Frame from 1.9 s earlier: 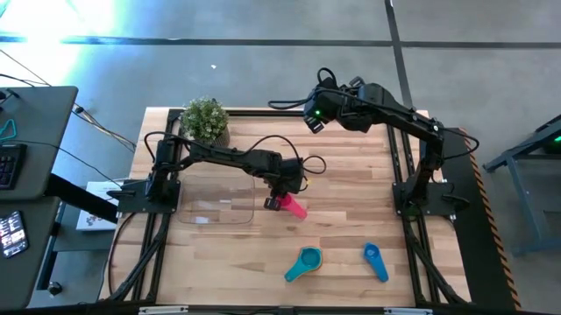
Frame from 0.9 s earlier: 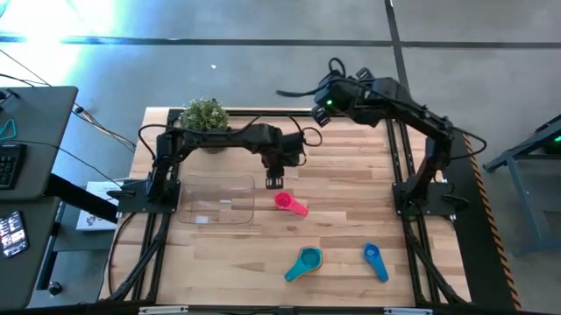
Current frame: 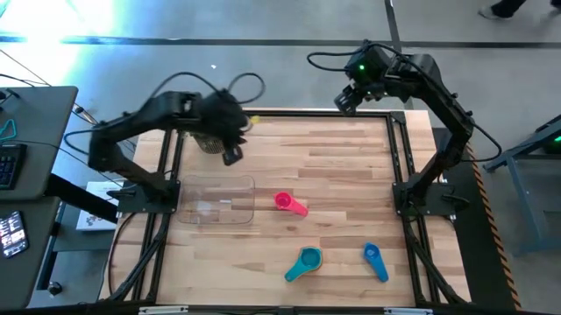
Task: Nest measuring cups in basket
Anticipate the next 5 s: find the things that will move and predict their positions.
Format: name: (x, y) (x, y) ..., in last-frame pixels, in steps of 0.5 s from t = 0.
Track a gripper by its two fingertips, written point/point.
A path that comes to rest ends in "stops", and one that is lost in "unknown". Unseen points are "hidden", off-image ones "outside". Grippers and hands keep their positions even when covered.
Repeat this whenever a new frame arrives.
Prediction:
pink measuring cup: (290, 204) (290, 204) (290, 204) (290, 204) (290, 204) (290, 204) (290, 204) (291, 205) (288, 210) (283, 222) (293, 246)
robot's left gripper: (243, 135)/(245, 141) (205, 128)/(208, 133) (184, 122)/(187, 127) (183, 122)/(186, 128) (183, 122)/(186, 128) (185, 123)/(188, 128) (186, 123)/(189, 128) (186, 123)/(189, 128) (183, 125)/(186, 130) stops
robot's right gripper: (344, 94)/(353, 87) (325, 119)/(332, 112) (310, 145)/(316, 139) (289, 167)/(293, 160) (287, 178)/(290, 170) (284, 193)/(286, 184) (283, 198)/(285, 189) (285, 198)/(285, 196) (285, 201)/(285, 201) (284, 210)/(285, 210) (295, 239)/(295, 239)

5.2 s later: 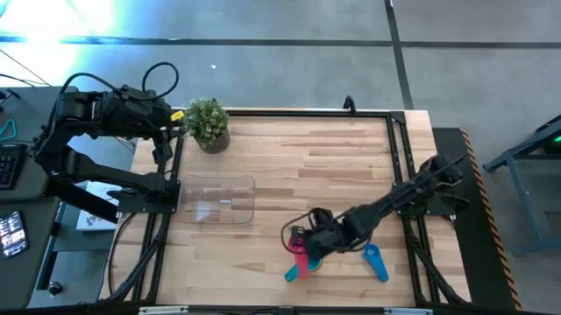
pink measuring cup: (299, 256) (309, 263) (307, 265) (309, 264) (309, 256) (325, 253) (327, 247) (324, 230) (320, 204) (320, 199) (320, 199)
robot's left gripper: (183, 126)/(185, 132) (183, 126)/(185, 132) (183, 126)/(185, 132) (183, 125)/(185, 132) (192, 142)/(193, 147) (217, 166)/(217, 170) (236, 200)/(236, 205) (250, 223)/(250, 227) (265, 237)/(265, 241) (278, 247)/(278, 251) (283, 260)/(283, 264)
robot's right gripper: (304, 244)/(304, 244) (316, 254)/(316, 254) (315, 256)/(315, 256) (319, 256)/(319, 256) (318, 244)/(318, 244) (331, 239)/(331, 239) (330, 233)/(330, 233) (327, 216)/(327, 216) (324, 189)/(324, 189) (324, 185)/(324, 185) (324, 185)/(324, 185)

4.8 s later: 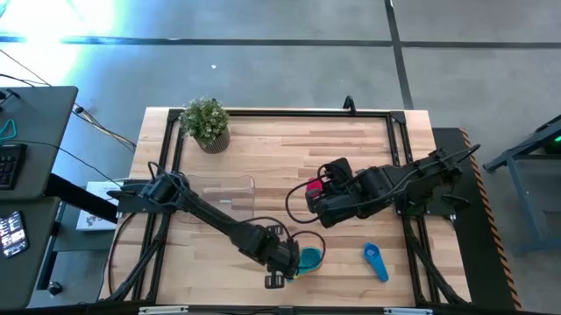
pink measuring cup: (320, 199) (320, 199) (320, 199) (320, 199) (320, 199) (320, 199) (320, 199) (321, 203) (322, 217) (322, 236) (322, 255)
robot's left gripper: (283, 258)/(283, 262) (286, 265)/(287, 269) (295, 271)/(295, 275) (289, 263)/(289, 267) (292, 272)/(292, 276) (300, 276)/(300, 280) (305, 272)/(305, 276) (292, 259)/(291, 264) (274, 229)/(272, 234) (247, 193)/(246, 198) (233, 178)/(232, 183)
robot's right gripper: (324, 185)/(324, 185) (324, 185)/(324, 185) (324, 185)/(324, 185) (324, 187)/(324, 187) (324, 186)/(324, 186) (324, 186)/(324, 186) (324, 187)/(324, 187) (325, 187)/(325, 187) (328, 204)/(328, 204) (329, 228)/(329, 228) (330, 245)/(330, 245)

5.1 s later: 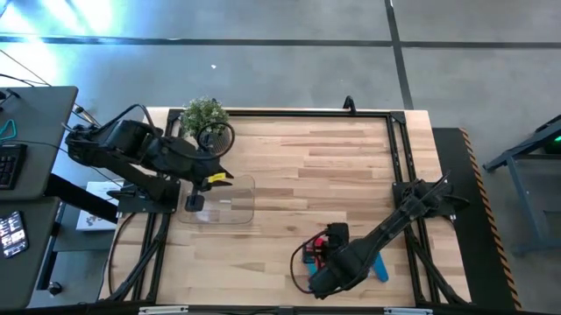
robot's left gripper: (232, 178)/(232, 183) (232, 178)/(231, 183) (232, 178)/(231, 183) (232, 178)/(231, 183) (232, 178)/(231, 183) (232, 178)/(231, 183) (230, 169)/(230, 174) stops
robot's right gripper: (328, 247)/(328, 247) (324, 256)/(324, 256) (323, 252)/(323, 252) (325, 254)/(325, 254) (322, 254)/(325, 254) (317, 260)/(321, 260) (295, 277)/(299, 277) (304, 280)/(308, 280) (304, 278)/(308, 278) (309, 260)/(313, 260) (307, 248)/(311, 247)

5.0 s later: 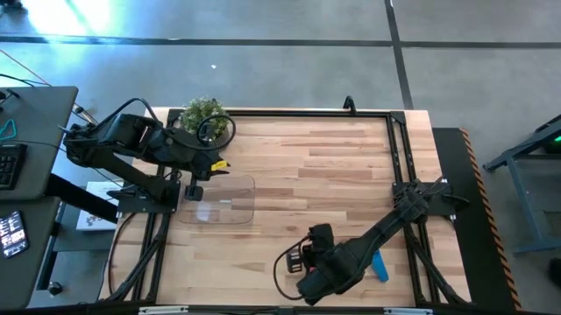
blue measuring cup: (375, 261) (375, 261) (375, 261) (375, 261) (375, 261) (375, 261) (375, 261) (375, 261) (374, 262) (366, 266) (346, 259)
robot's left gripper: (229, 166)/(228, 171) (234, 157)/(234, 162) (234, 149)/(235, 154) (234, 143)/(235, 147) (235, 139)/(237, 143) (240, 140)/(241, 145) (242, 141)/(243, 146) (242, 141)/(243, 146) (242, 141)/(243, 146) (241, 142)/(243, 146) (235, 141)/(236, 146)
robot's right gripper: (307, 248)/(311, 247) (307, 210)/(311, 208) (322, 174)/(325, 171) (362, 187)/(366, 185) (375, 213)/(379, 210) (378, 237)/(384, 232) (376, 246)/(382, 242) (375, 249)/(380, 245) (376, 249)/(377, 249) (370, 254)/(370, 254) (353, 251)/(353, 251)

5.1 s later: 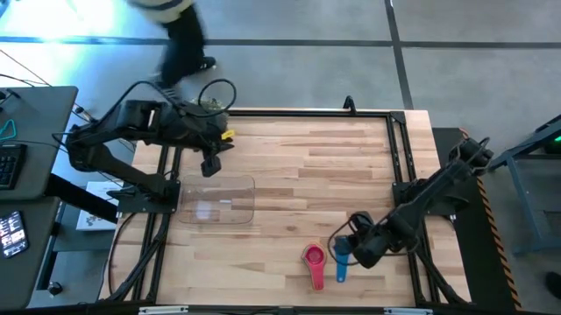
blue measuring cup: (342, 257) (323, 241) (310, 241) (313, 258) (317, 265) stops
robot's left gripper: (232, 141)/(233, 145) (212, 138)/(213, 143) (201, 135)/(201, 139) (199, 134)/(200, 139) (199, 134)/(200, 139) (199, 134)/(200, 139) (199, 134)/(200, 139) (199, 134)/(200, 139) (199, 134)/(200, 139) (199, 134)/(200, 139) (184, 135)/(185, 140)
robot's right gripper: (348, 248)/(348, 248) (329, 231)/(329, 231) (316, 229)/(316, 229) (319, 248)/(319, 248) (325, 252)/(325, 252) (320, 256)/(320, 256) (321, 255)/(321, 255) (320, 255)/(322, 254) (319, 256)/(322, 255) (321, 254)/(324, 253) (313, 246)/(316, 245)

